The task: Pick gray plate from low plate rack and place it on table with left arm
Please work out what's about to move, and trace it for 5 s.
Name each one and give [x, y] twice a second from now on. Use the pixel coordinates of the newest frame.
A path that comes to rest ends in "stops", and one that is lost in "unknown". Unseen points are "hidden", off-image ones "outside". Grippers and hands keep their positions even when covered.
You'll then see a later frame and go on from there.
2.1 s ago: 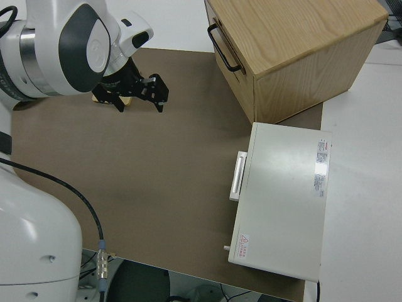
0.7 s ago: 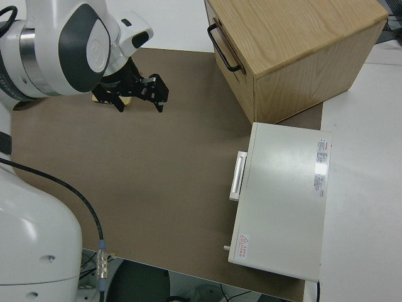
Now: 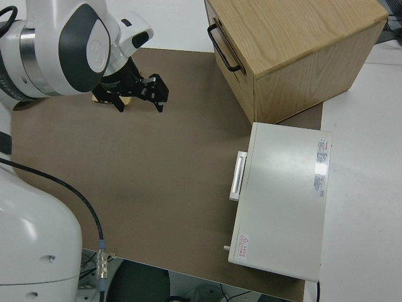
gray plate: hidden hidden hidden [2, 144] [9, 152] [14, 159] [18, 163] [18, 164] [18, 162] stops

